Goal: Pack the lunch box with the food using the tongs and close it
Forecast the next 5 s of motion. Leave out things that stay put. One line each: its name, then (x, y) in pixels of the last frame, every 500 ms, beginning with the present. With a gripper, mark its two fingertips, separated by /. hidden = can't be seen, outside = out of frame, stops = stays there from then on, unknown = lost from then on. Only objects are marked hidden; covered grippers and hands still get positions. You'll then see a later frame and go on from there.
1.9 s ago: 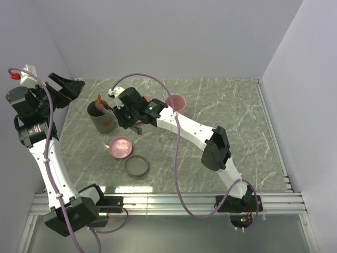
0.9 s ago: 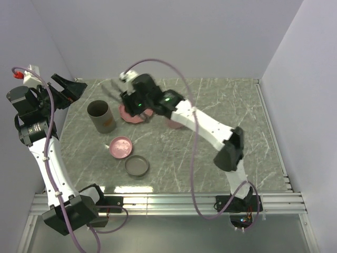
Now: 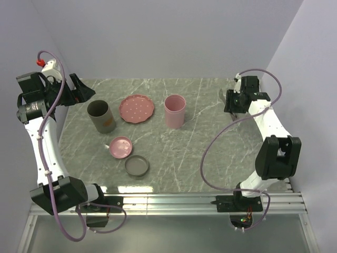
metal tongs: (229, 104) (226, 110) (225, 114) stops
pink lid with brown handle: (121, 147) (121, 147) (121, 147) (121, 147) (121, 147) (121, 147) (121, 147) (120, 145) (123, 132) (129, 111) (133, 94)
robot's left gripper: (78, 94)/(94, 91) (79, 96)/(95, 94) (81, 99)/(97, 98) (82, 104)/(99, 106) (98, 136)/(107, 152) (112, 150)/(112, 162) (115, 151)/(114, 160) (118, 153)/(117, 157) (119, 153)/(119, 154) (131, 125)/(131, 125) (141, 104)/(141, 105)
robot's right gripper: (224, 111)/(233, 111) (223, 119)/(233, 119) (221, 121)/(234, 121) (223, 111)/(238, 111) (219, 99)/(234, 98) (214, 103)/(229, 102) (213, 108)/(227, 107) (212, 109)/(226, 108) (210, 108)/(222, 108) (203, 93)/(210, 97) (176, 82)/(176, 87)

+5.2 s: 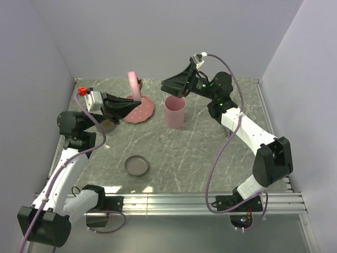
pink lid with brown handle: (135, 86) (139, 90) (140, 92) (140, 92) (144, 90) (157, 86) (170, 80) (173, 93) (175, 101) (176, 102) (179, 102)
robot's left gripper: (140, 101)/(140, 101) (143, 104)/(143, 105) (145, 106)/(145, 107) (146, 107)/(146, 108) (145, 105)/(147, 110) (138, 90)/(148, 110) (131, 94)/(145, 105) (128, 98)/(143, 108) (127, 100)/(142, 111) stops
robot's right gripper: (162, 81)/(162, 87) (147, 82)/(146, 88) (144, 85)/(143, 89) (142, 88)/(142, 90) (143, 89)/(143, 89) (161, 83)/(161, 83) (172, 80)/(172, 80) (174, 93)/(174, 93) (173, 99)/(173, 99) (174, 99)/(174, 99) (177, 99)/(177, 99)

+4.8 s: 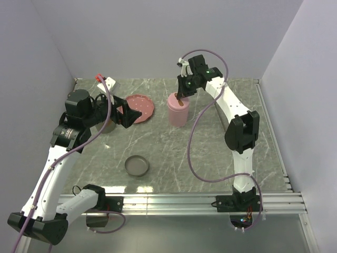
pink lid with brown handle: (179, 102) (179, 102) (182, 110) (187, 116) (191, 119) stops
gray lid with brown handle: (137, 166) (137, 166) (137, 166) (137, 166) (137, 166) (137, 166) (137, 166) (137, 166) (137, 166) (137, 159) (138, 140)
pink cylindrical container: (178, 111) (178, 111) (182, 118) (187, 124) (190, 127) stops
robot's left gripper: (127, 101)/(141, 112) (126, 103)/(140, 113) (127, 104)/(141, 113) (127, 105)/(141, 115) (126, 107)/(140, 117) (115, 105)/(127, 107) (112, 101)/(118, 97) (114, 104)/(119, 101) (115, 106)/(119, 102) (115, 108)/(120, 105) (110, 98)/(117, 102)
robot's right gripper: (177, 98)/(177, 98) (177, 99)/(177, 99) (179, 106)/(179, 106) (190, 115)/(190, 115) (191, 122)/(200, 117) (183, 125)/(194, 112) (156, 165)/(156, 148) (150, 174)/(142, 161) (149, 169)/(143, 162) (146, 168)/(146, 168) (137, 148)/(137, 148)

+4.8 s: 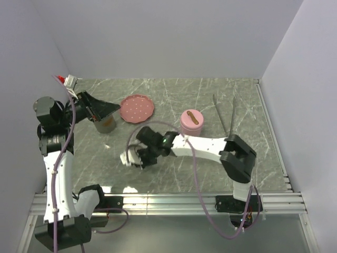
gray lid with brown handle: (136, 155) (141, 109) (142, 97) (139, 99) (137, 102) (133, 99) (113, 92) (99, 102) (97, 106) (97, 108) (99, 110)
robot's left gripper: (113, 105)/(119, 105) (105, 86)/(112, 90) (119, 96)/(123, 99) (127, 95)/(131, 98) (130, 97)/(132, 98) (130, 98)/(130, 98) (107, 87)/(107, 87) (96, 100)/(96, 100) (95, 102)/(95, 102) (97, 104)/(97, 104) (98, 106)/(98, 106)
robot's right gripper: (141, 165)/(141, 165) (140, 117)/(140, 117) (144, 95)/(144, 95) (142, 97)/(142, 97) (139, 100)/(139, 100) (138, 100)/(136, 102) (150, 100)/(153, 101) (164, 106)/(173, 99) (170, 107)/(180, 99) (171, 109)/(182, 100) (172, 109)/(183, 100)

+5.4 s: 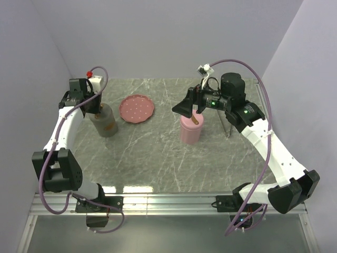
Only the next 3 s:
gray lid with brown handle: (101, 113) (120, 121) (146, 124) (161, 123) stops
gray cylindrical container: (104, 121) (122, 129) (147, 133) (161, 131) stops
robot's left gripper: (100, 109)/(100, 109) (123, 119)/(123, 119) (151, 121)/(151, 121) (164, 118)/(165, 119) (156, 110)/(166, 117) (118, 97)/(135, 101) (109, 121)/(126, 124)
robot's right gripper: (173, 108)/(183, 100) (174, 107)/(184, 100) (184, 102)/(196, 97) (205, 99)/(219, 97) (206, 99)/(219, 97) (209, 112)/(224, 109) (214, 136)/(230, 133)

